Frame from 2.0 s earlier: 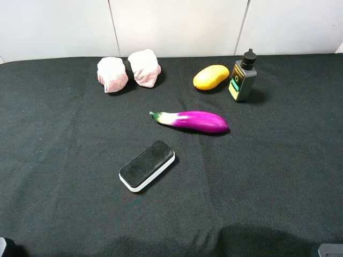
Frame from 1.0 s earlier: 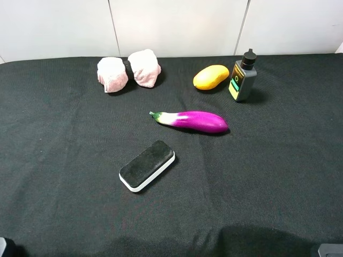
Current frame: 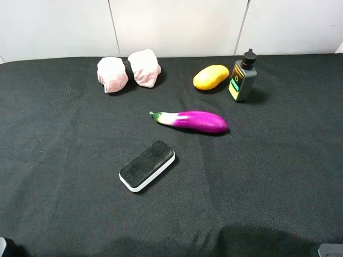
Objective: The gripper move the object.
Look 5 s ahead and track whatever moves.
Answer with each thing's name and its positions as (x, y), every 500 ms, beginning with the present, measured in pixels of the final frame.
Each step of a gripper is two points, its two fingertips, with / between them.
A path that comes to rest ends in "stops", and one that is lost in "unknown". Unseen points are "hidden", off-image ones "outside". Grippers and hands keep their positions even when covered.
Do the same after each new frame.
black robot gripper: outside outside outside outside (317, 24)/(342, 10) (300, 32)/(334, 17) (259, 49)/(294, 32) (211, 61)/(241, 40) (182, 80)/(206, 54) (177, 93)/(198, 65) (181, 108)/(200, 79)

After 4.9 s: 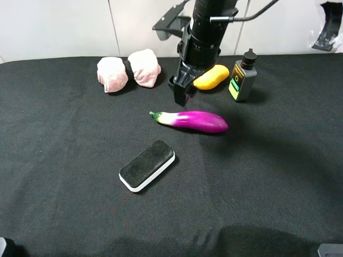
purple eggplant: (191, 121) (191, 121) (191, 121) (191, 121) (191, 121) (191, 121) (191, 121) (194, 123) (197, 124) (197, 121) (195, 104)
black robot gripper: (181, 105)/(200, 77) (181, 116)/(200, 87) (182, 127)/(200, 97) (181, 137)/(199, 105) (182, 140)/(199, 108) (183, 141)/(200, 109) (185, 139)/(200, 111) (186, 136)/(199, 115) (188, 133)/(198, 118) (189, 130)/(199, 115) (186, 113)/(196, 98)

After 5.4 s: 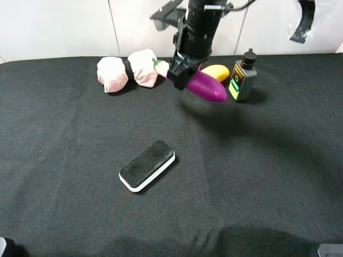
purple eggplant: (192, 81) (187, 52) (177, 56) (151, 69) (128, 78) (122, 80) (120, 95) (118, 111) (113, 118) (112, 122) (112, 126)
black robot gripper: (180, 89)/(191, 73) (174, 61)/(186, 46) (163, 65)/(176, 50) (136, 80)/(148, 63) (113, 90)/(126, 73) (106, 91)/(122, 75) (105, 105)/(120, 90) (104, 119)/(118, 105) (101, 126)/(115, 112) (100, 130)/(114, 116) (100, 134)/(113, 120)

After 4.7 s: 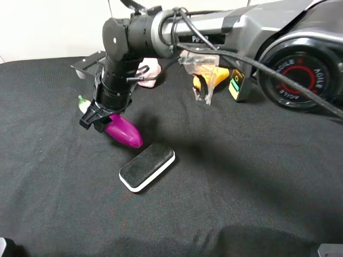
purple eggplant: (112, 123) (111, 127) (112, 128) (112, 131) stops
black robot gripper: (100, 131)/(114, 117) (100, 135)/(113, 122) (100, 137)/(113, 123) (100, 139)/(114, 125) (99, 139)/(115, 124) (92, 142)/(122, 115) (90, 139)/(121, 113) (95, 108)/(126, 83) (114, 66)/(147, 42) (180, 53)/(217, 33) (283, 67)/(330, 54)

